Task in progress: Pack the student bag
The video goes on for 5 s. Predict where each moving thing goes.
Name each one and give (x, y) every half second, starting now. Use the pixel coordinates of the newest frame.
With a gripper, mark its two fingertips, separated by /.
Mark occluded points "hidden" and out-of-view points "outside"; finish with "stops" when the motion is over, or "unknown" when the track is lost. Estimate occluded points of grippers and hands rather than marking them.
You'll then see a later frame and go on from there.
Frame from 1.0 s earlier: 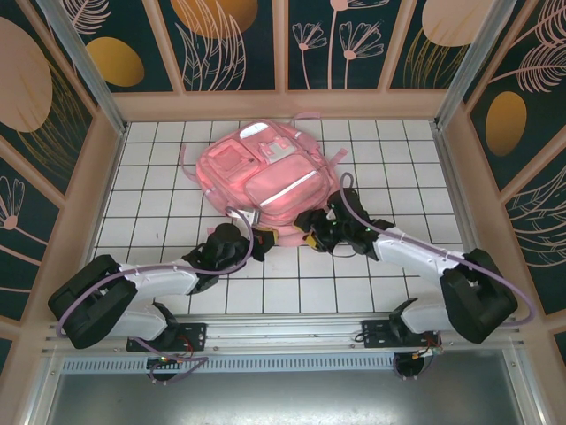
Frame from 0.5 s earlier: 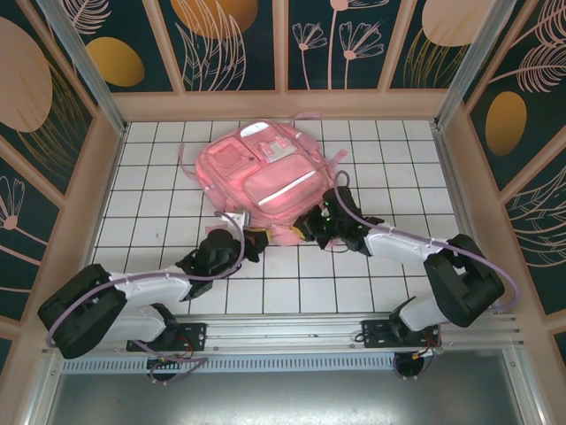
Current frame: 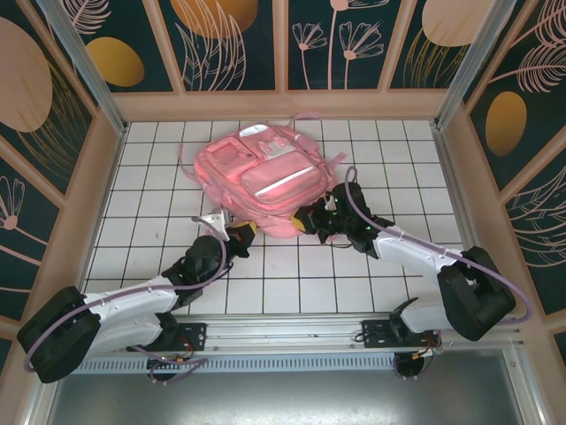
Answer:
robot's left gripper: (251, 223)/(251, 223) (243, 218)/(244, 217) (243, 215)/(243, 214) (244, 225)/(245, 225) (233, 228)/(236, 228) (221, 228)/(229, 226) (245, 220)/(261, 222) (258, 228)/(273, 231) (266, 221)/(277, 223) (267, 221)/(267, 221) (256, 226)/(256, 226)
robot's right gripper: (293, 217)/(293, 217) (306, 213)/(306, 213) (310, 211)/(310, 212) (311, 215)/(312, 215) (305, 218)/(306, 218) (318, 213)/(318, 213) (315, 192)/(316, 193) (316, 186)/(316, 187) (316, 184)/(316, 184) (315, 186)/(315, 187) (320, 191)/(321, 191)

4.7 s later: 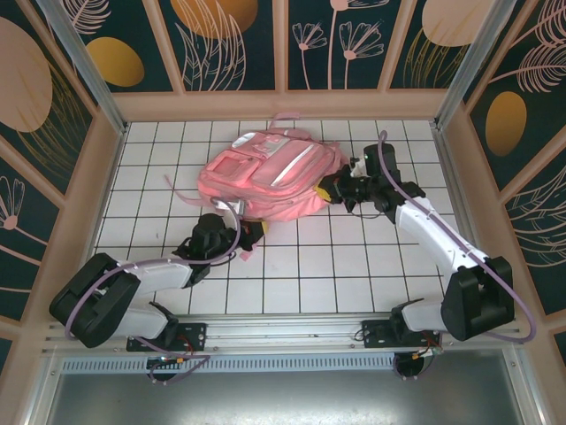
pink backpack: (272, 176) (275, 180) (277, 184) (273, 190) (275, 191) (273, 191) (270, 195) (267, 201) stops
robot's left gripper: (264, 223)/(264, 223) (250, 226)/(251, 226) (226, 224)/(247, 222) (204, 195)/(236, 194) (188, 184)/(224, 186) (136, 206)/(170, 194) (127, 216)/(157, 200) (141, 207)/(171, 196) (149, 197)/(181, 191) stops
robot's right gripper: (316, 187)/(316, 188) (323, 192)/(323, 193) (328, 207)/(329, 208) (295, 233)/(315, 239) (318, 182)/(350, 179) (360, 151)/(388, 159) (314, 190)/(330, 195) (337, 186)/(361, 184) (395, 194)/(425, 203) (383, 189)/(412, 193) (382, 189)/(412, 194)

